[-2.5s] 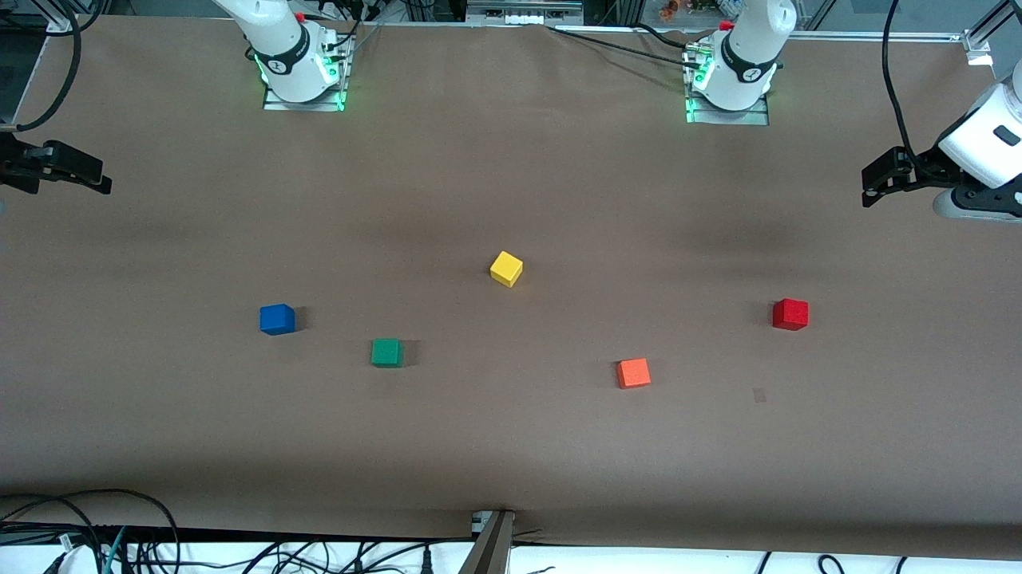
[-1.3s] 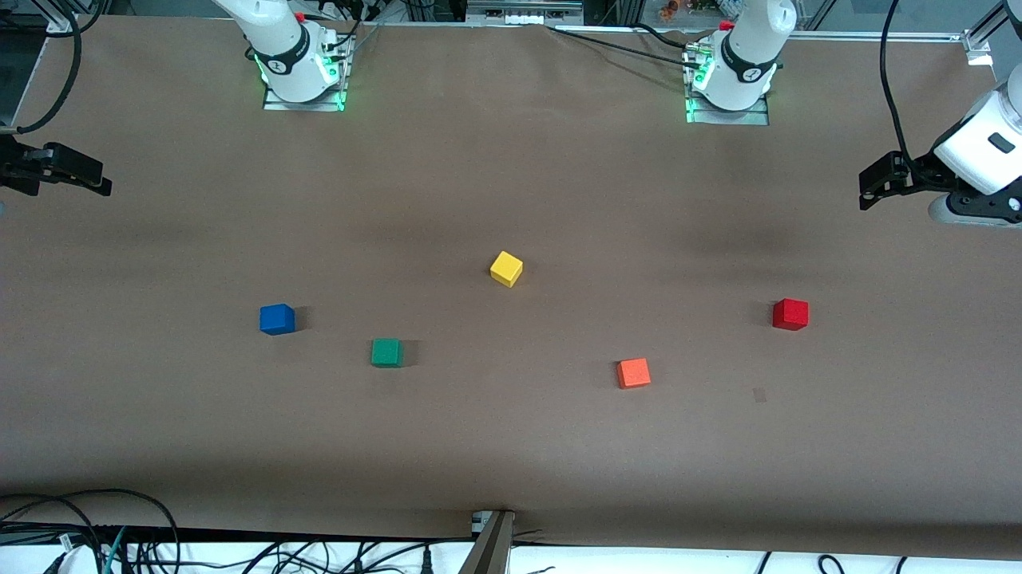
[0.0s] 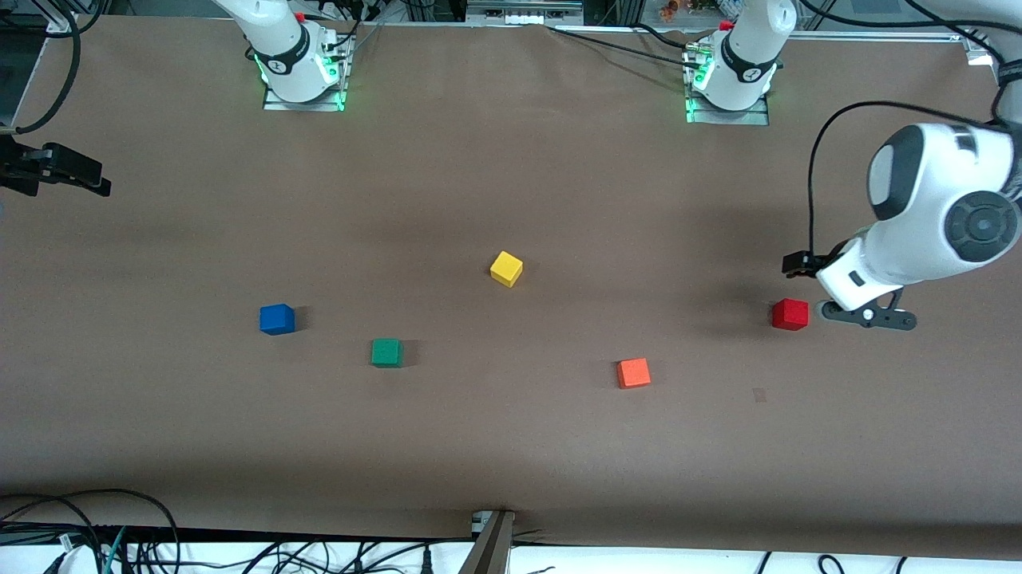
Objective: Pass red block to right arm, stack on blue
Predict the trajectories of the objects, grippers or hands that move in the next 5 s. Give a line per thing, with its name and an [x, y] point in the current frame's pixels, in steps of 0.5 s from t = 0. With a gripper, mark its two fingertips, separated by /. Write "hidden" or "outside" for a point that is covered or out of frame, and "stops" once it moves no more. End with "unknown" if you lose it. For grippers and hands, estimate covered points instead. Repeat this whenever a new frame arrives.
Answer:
red block: [790, 314] [790, 314] [790, 314] hidden hidden hidden hidden [758, 319] [694, 316] [619, 302] [555, 304]
robot's left gripper: [790, 272]/[842, 280] [774, 286]/[821, 300] [779, 299]/[824, 313] [770, 304]/[814, 317] [768, 306]/[811, 319] [775, 312]/[800, 320] [768, 312]/[795, 321] [743, 312]/[771, 322] [672, 304]/[698, 317] [599, 281]/[618, 303] [542, 284]/[552, 314]
robot's right gripper: [39, 189]/[105, 190] [39, 189]/[105, 190] [55, 201]/[119, 201] [64, 205]/[127, 205] [70, 209]/[131, 209] [72, 210]/[133, 210] [77, 211]/[139, 209] [140, 220]/[191, 213] [243, 251]/[274, 243] [324, 274]/[336, 273] [388, 295]/[393, 300]

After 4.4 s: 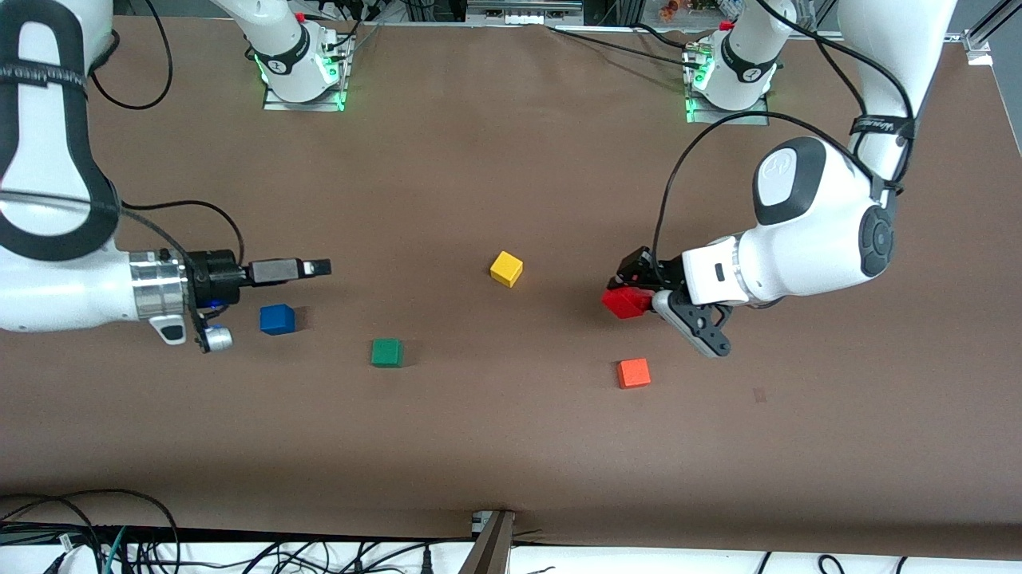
red block: [626, 301] [562, 304] [506, 293] [490, 289] [487, 289] [487, 289] [487, 289] [470, 291] [428, 297] [387, 304] [342, 308]
robot's left gripper: [607, 283]/[628, 303] [548, 284]/[559, 314] [495, 273]/[502, 307] [479, 272]/[484, 306] [477, 271]/[482, 305] [477, 271]/[482, 305] [477, 273]/[482, 307] [480, 259]/[489, 316] [484, 256]/[493, 314] [504, 260]/[519, 315] [520, 253]/[538, 305]
robot's right gripper: [316, 271]/[330, 267] [382, 294]/[387, 299] [440, 295]/[444, 301] [458, 293]/[463, 302] [469, 291]/[477, 300] [481, 286]/[489, 296] [487, 286]/[493, 293] [487, 286]/[493, 293] [468, 296]/[474, 302] [407, 304]/[422, 306] [304, 316]/[330, 312]

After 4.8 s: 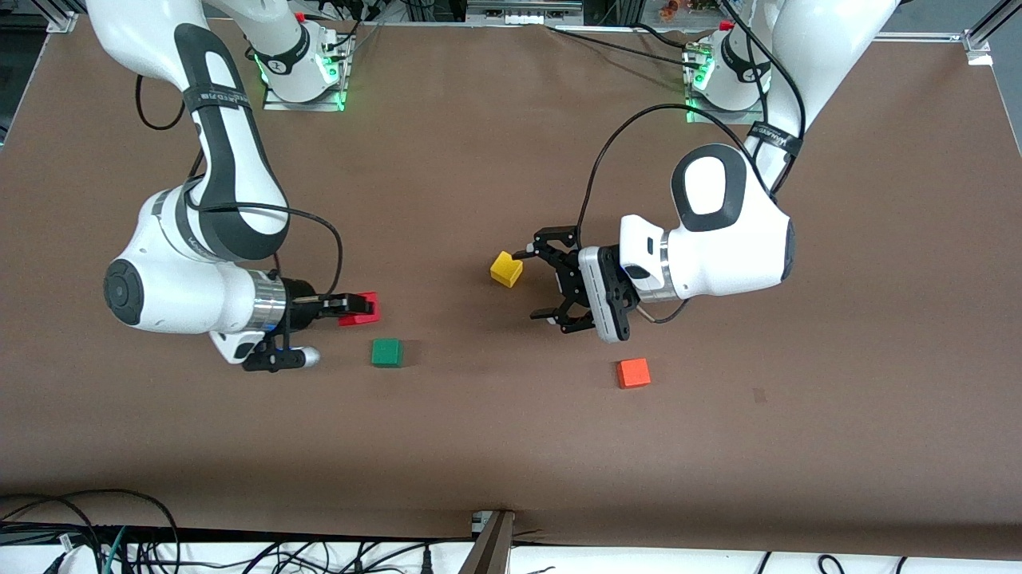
red block: [359, 308] [309, 309] [267, 309] stops
robot's left gripper: [515, 258]/[532, 311] [548, 242]/[570, 290] [631, 224]/[670, 263] [730, 231]/[787, 255] [859, 219]/[929, 225] [874, 213]/[938, 215] [850, 190]/[914, 195] stops
robot's right gripper: [342, 312]/[367, 309] [261, 312]/[290, 308] [252, 312]/[280, 308] [252, 313]/[280, 309] [248, 313]/[276, 309] [249, 312]/[277, 308] [239, 313]/[282, 307] [214, 306]/[263, 301] [143, 273]/[200, 269] [86, 233]/[151, 230] [73, 200]/[137, 203]

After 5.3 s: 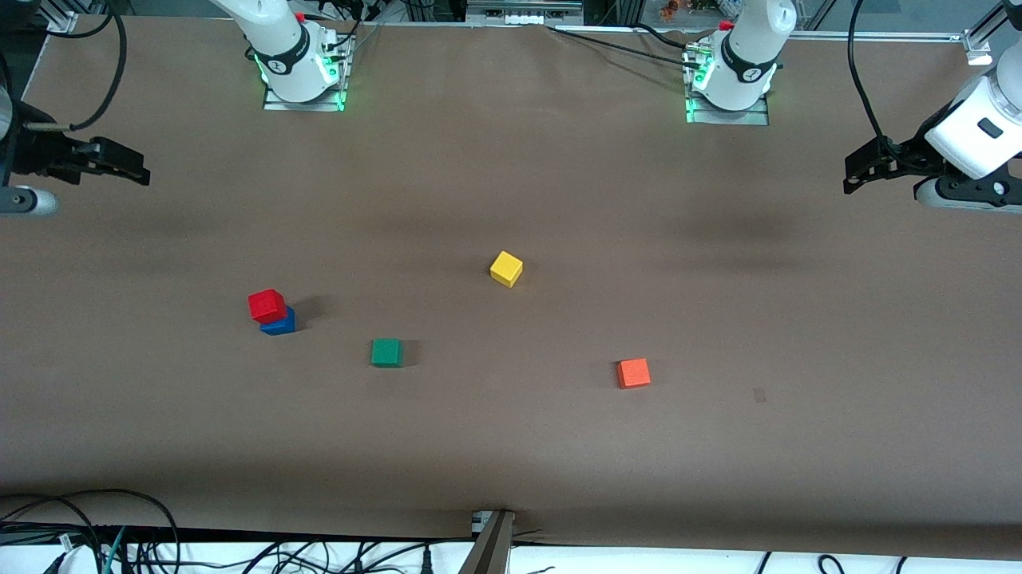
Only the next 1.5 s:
robot's right gripper: [80, 176]/[143, 178] [71, 153]/[136, 154] stops

